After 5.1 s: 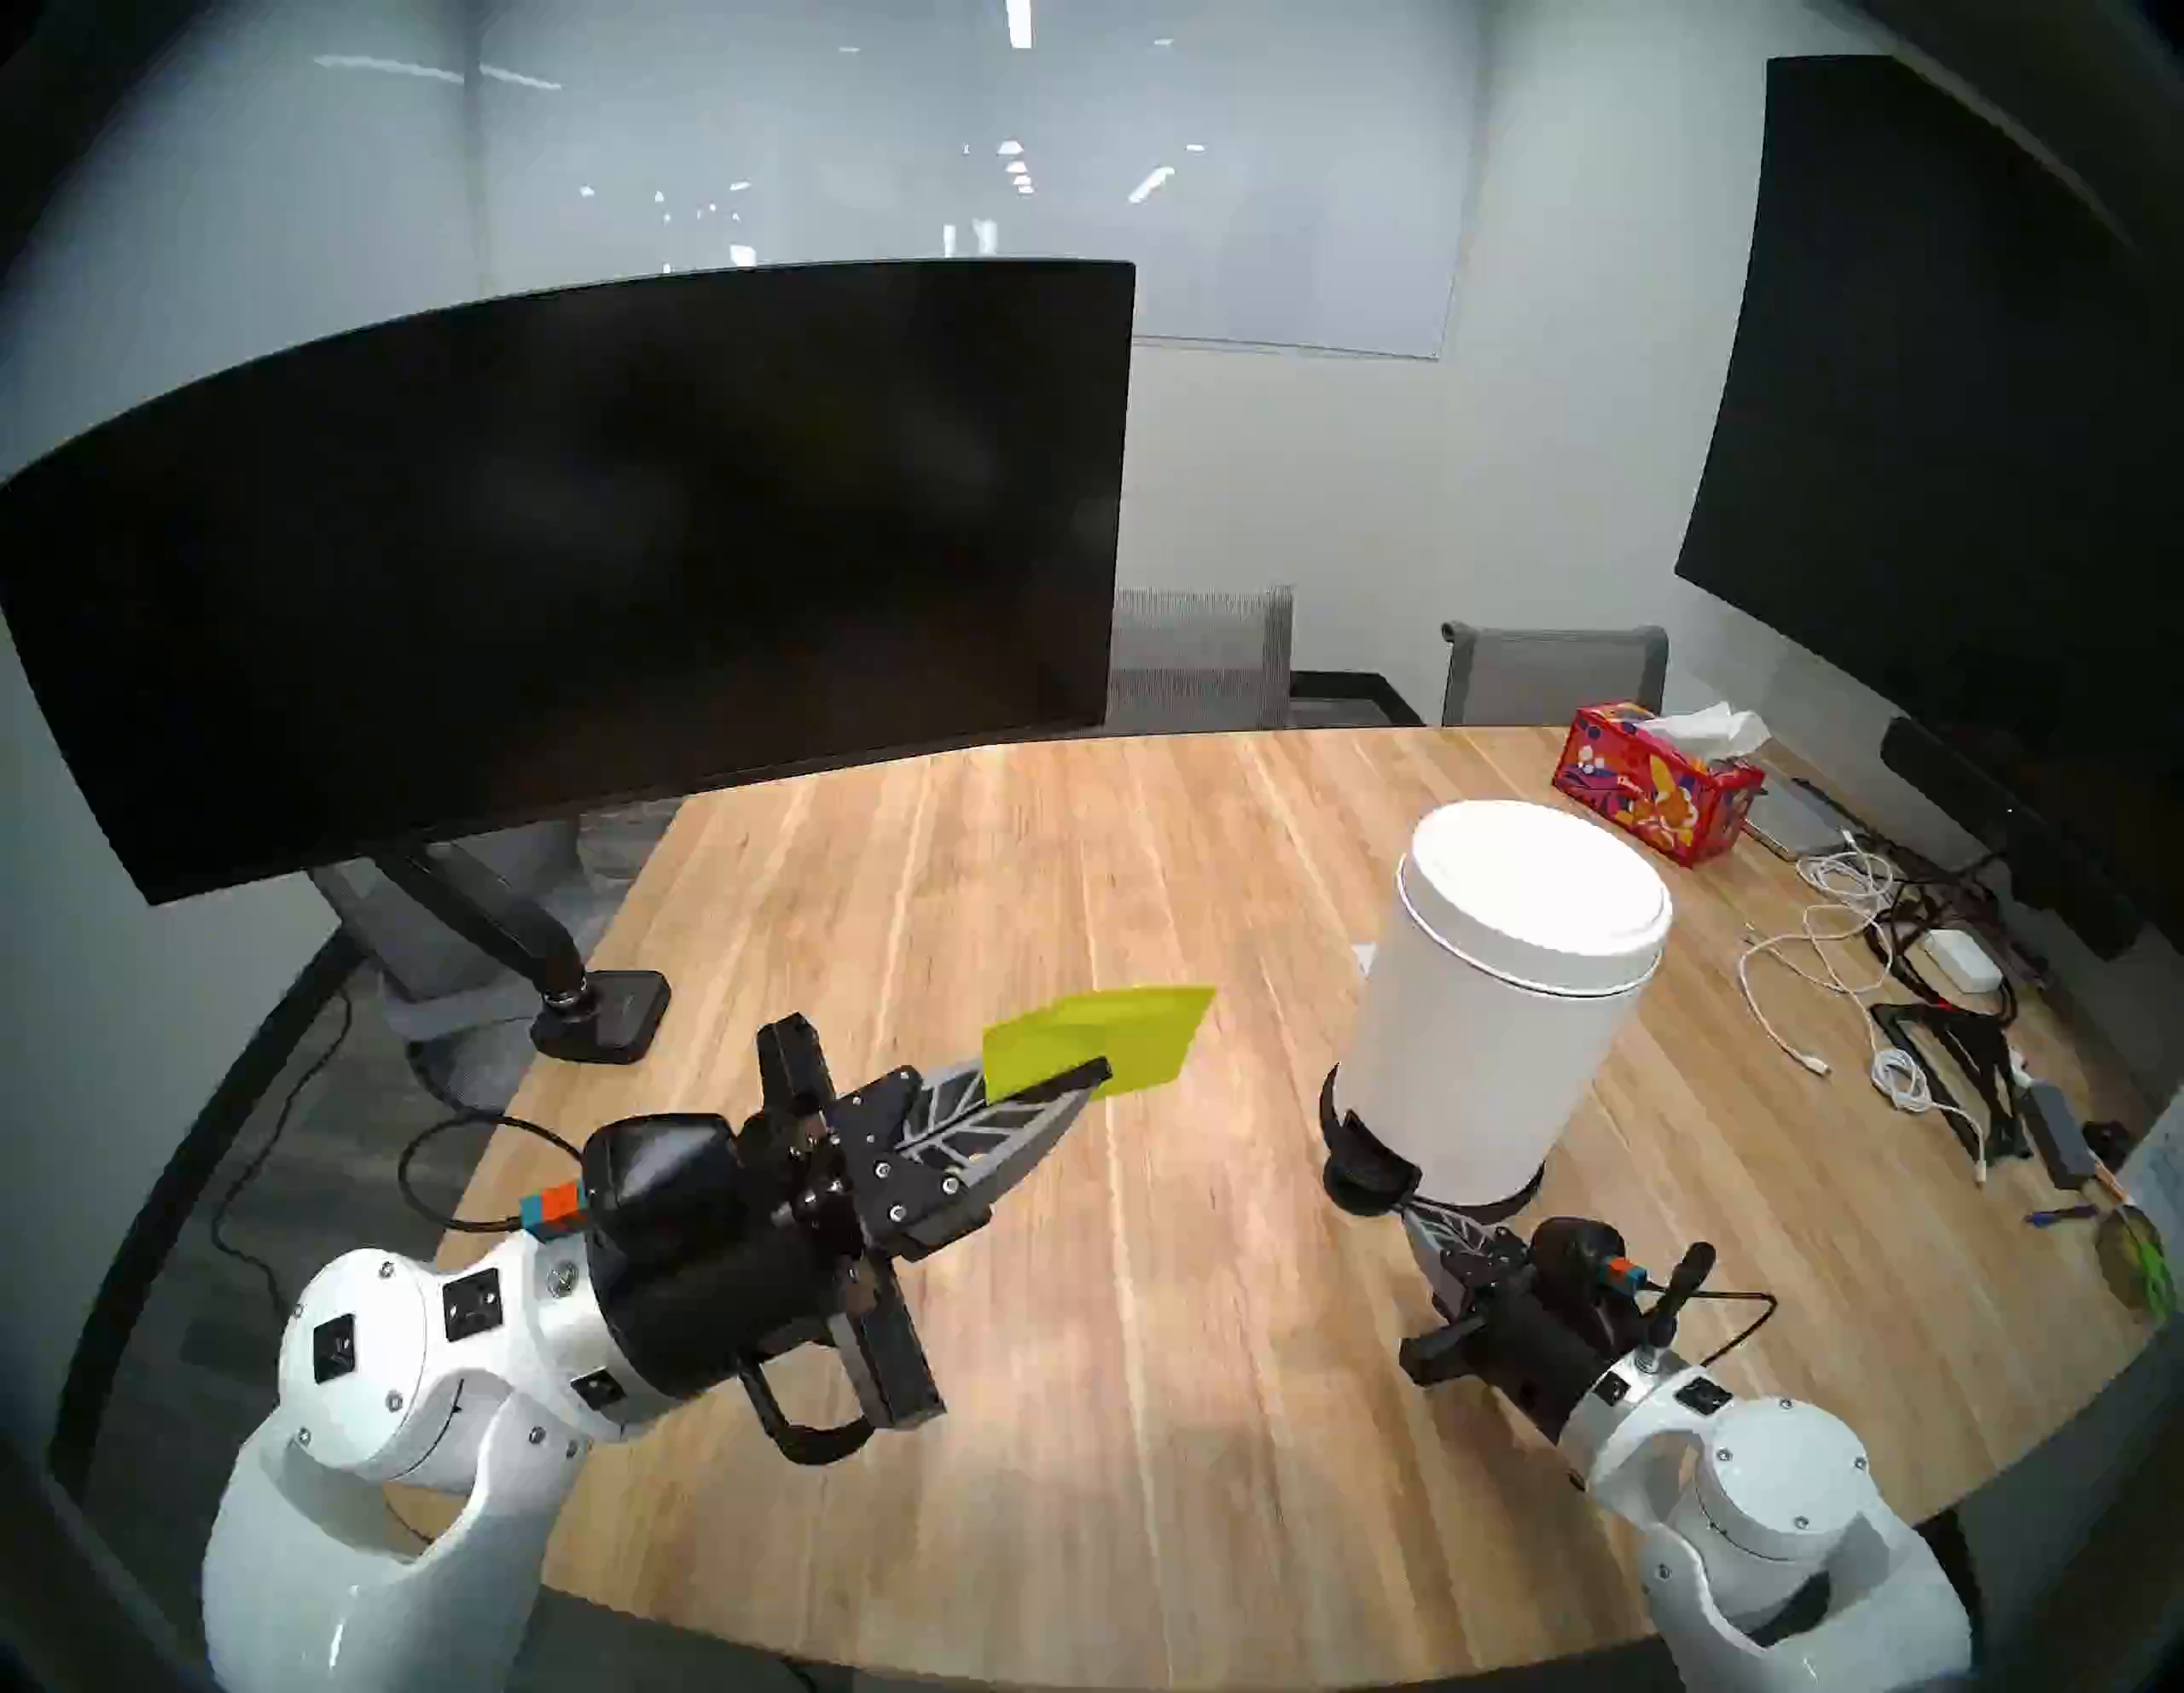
yellow sticky note: (1095, 1044) (1149, 1007) (1203, 931) (1211, 895) (1219, 858) (1237, 831) (1293, 822) (1351, 821) (1435, 832) (1519, 843) (1583, 843)
white trash can lid: (1536, 887) (1536, 887) (1536, 887) (1536, 887) (1536, 887) (1537, 885) (1562, 851) (1641, 744) stops
robot's left gripper: (1098, 1059)/(1102, 1065) (1132, 1006)/(1136, 1010) (1197, 941)/(1202, 945) (1194, 904)/(1199, 907) (1210, 876)/(1214, 879) (1234, 854)/(1239, 858) (1281, 842)/(1286, 846) (1343, 846)/(1348, 850) (1459, 904)/(1463, 908) (1504, 858)/(1508, 862) (1563, 861)/(1567, 865)
robot's right gripper: (1403, 1208)/(1399, 1209) (1359, 1194)/(1356, 1196) (1364, 1205)/(1361, 1206) (1379, 1168)/(1376, 1168) (1354, 1152)/(1351, 1153) (1351, 1154)/(1348, 1155) (1350, 1161)/(1347, 1162) (1349, 1171)/(1345, 1172) (1364, 1173)/(1360, 1174) stops

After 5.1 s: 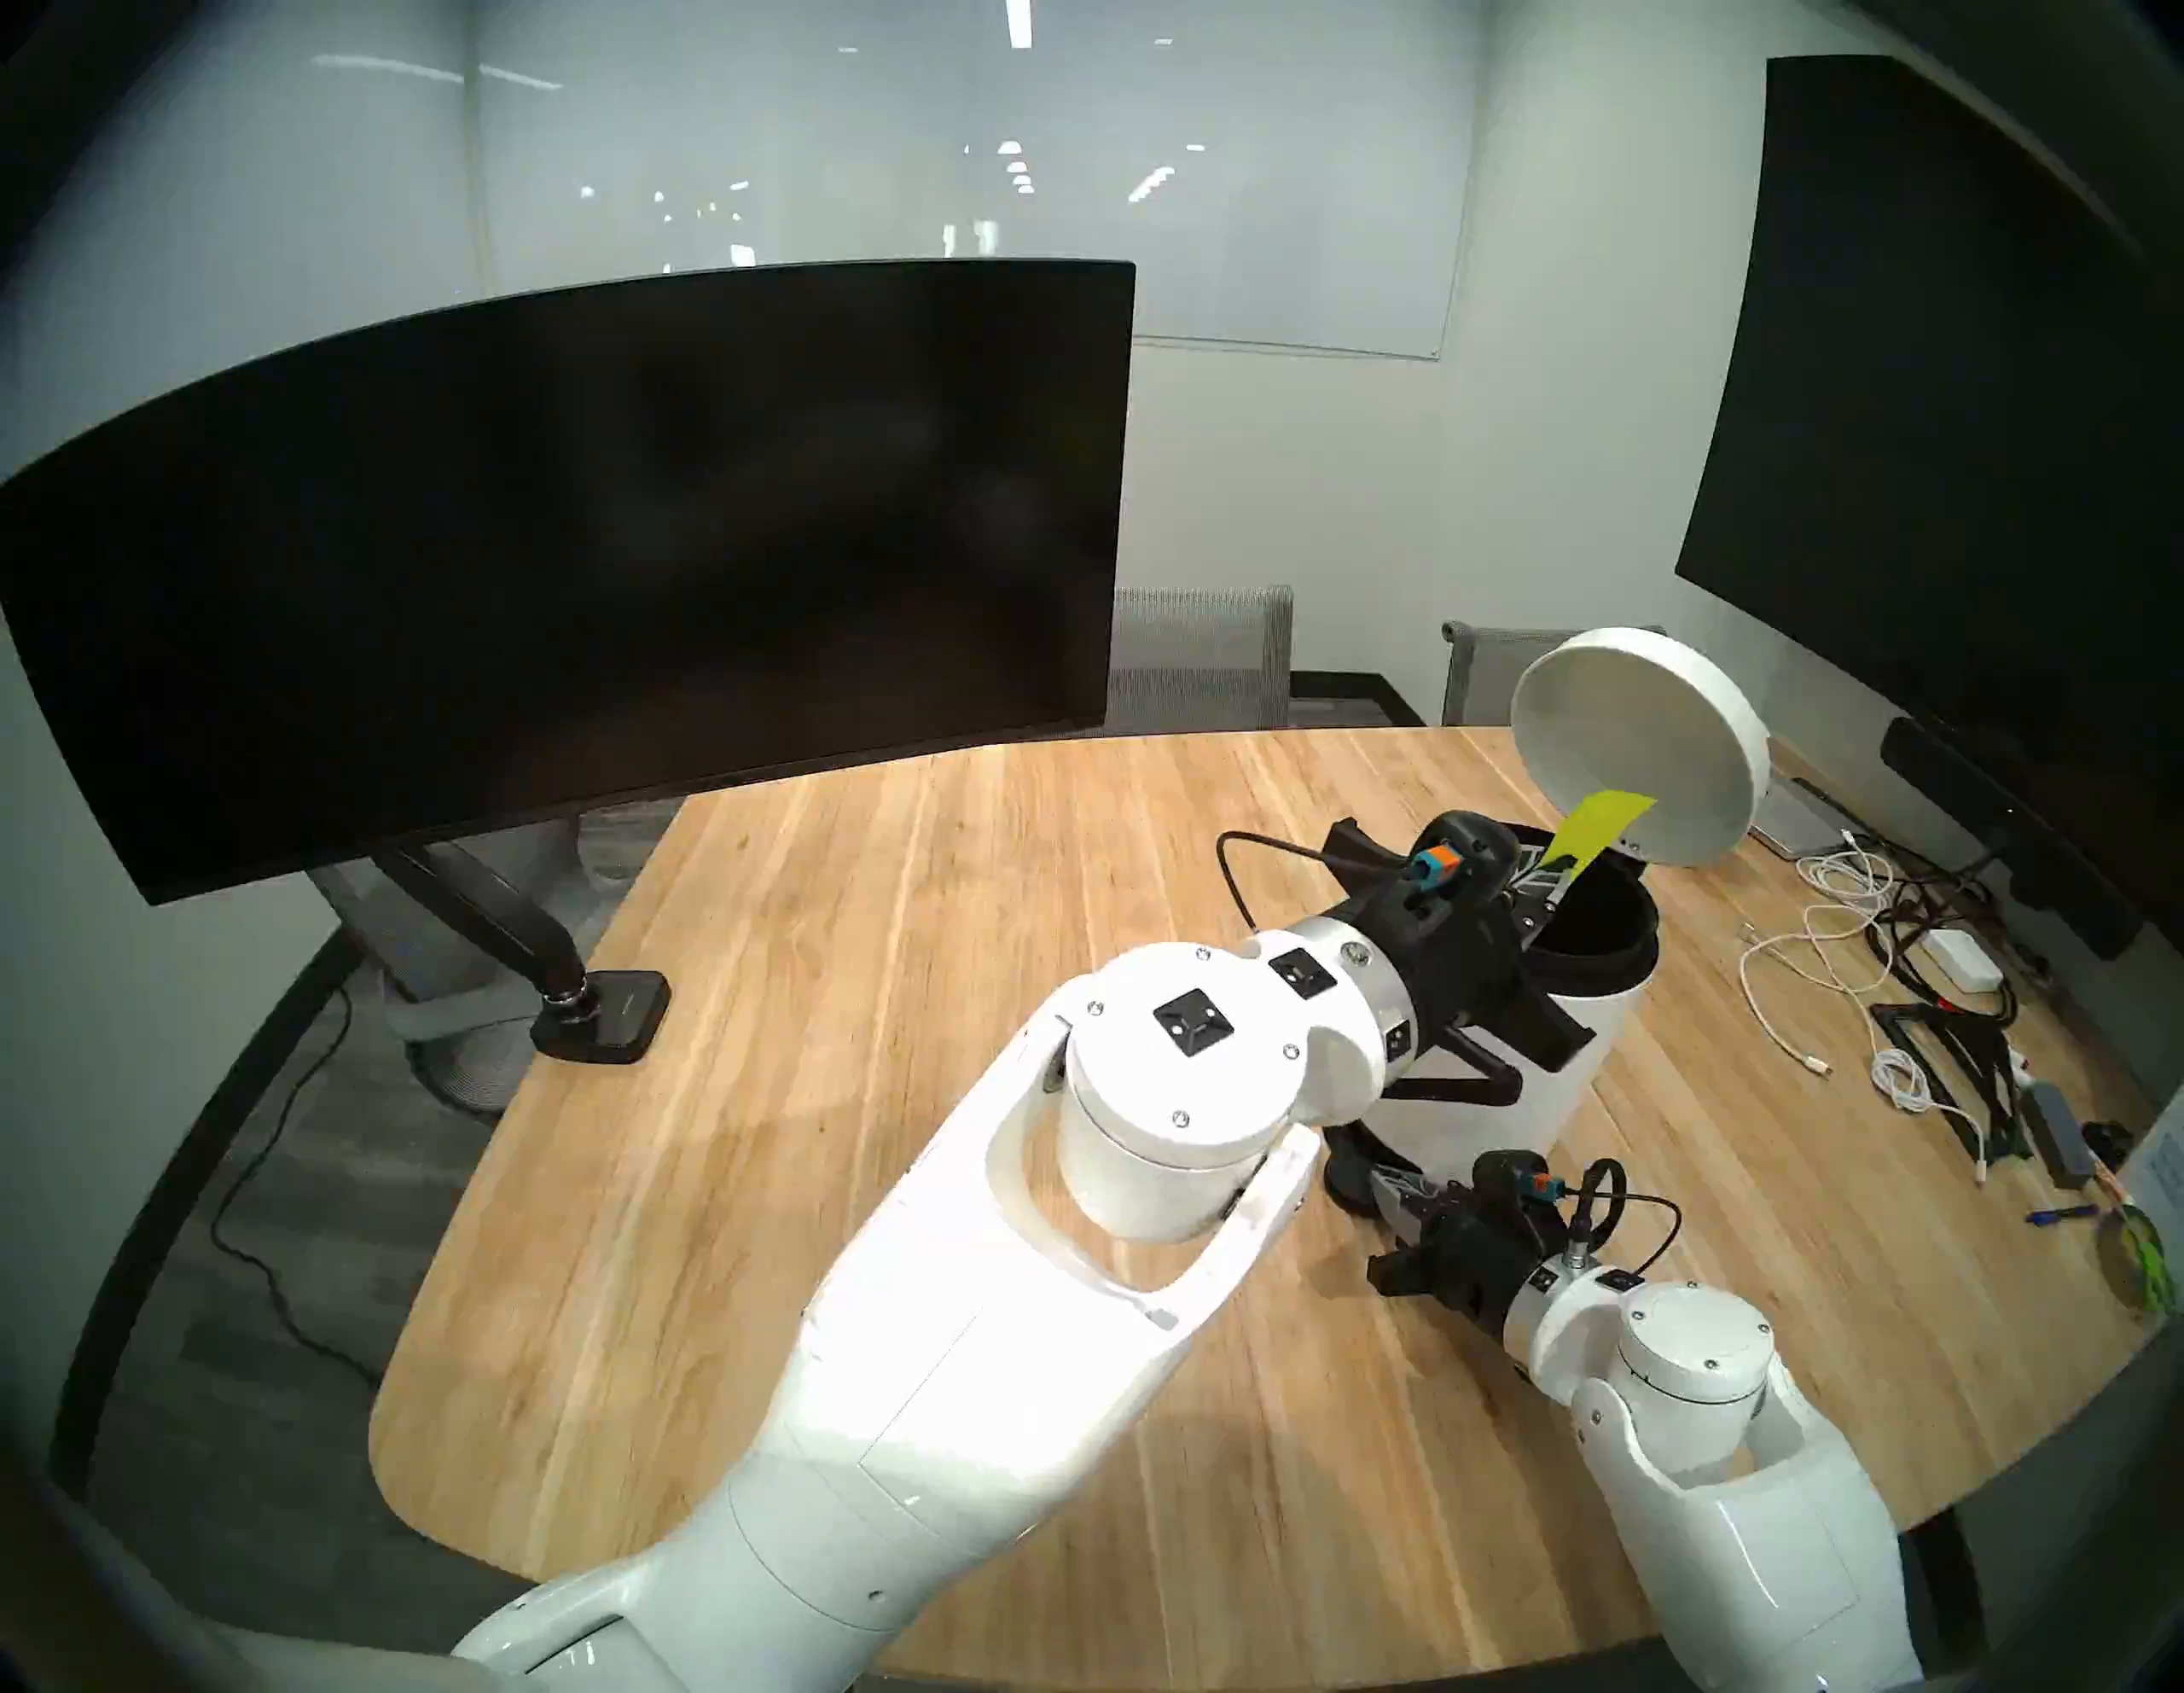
yellow sticky note: (1590, 840) (1611, 799) (1638, 785) (1594, 761) (1573, 788) hidden hidden hidden hidden hidden hidden
robot's left gripper: (1567, 857)/(1571, 860) (1591, 818)/(1595, 821) (1615, 806)/(1619, 809) (1600, 806)/(1609, 814) (1542, 797)/(1643, 878) (1533, 851)/(1635, 934) (1531, 741)/(1647, 817) (1394, 644)/(1525, 707) (1207, 616)/(1343, 670) (1068, 654)/(1208, 707) (976, 738)/(1108, 783)
robot's right gripper: (1372, 1174)/(1368, 1175) (1370, 1174)/(1367, 1175) (1370, 1173)/(1367, 1174) (1369, 1172)/(1366, 1173) (1369, 1172)/(1366, 1173) (1367, 1172)/(1364, 1173) (1363, 1170)/(1360, 1170) (1355, 1164)/(1352, 1165) (1347, 1159)/(1344, 1160) (1346, 1158)/(1342, 1159) (1308, 1185)/(1305, 1186)

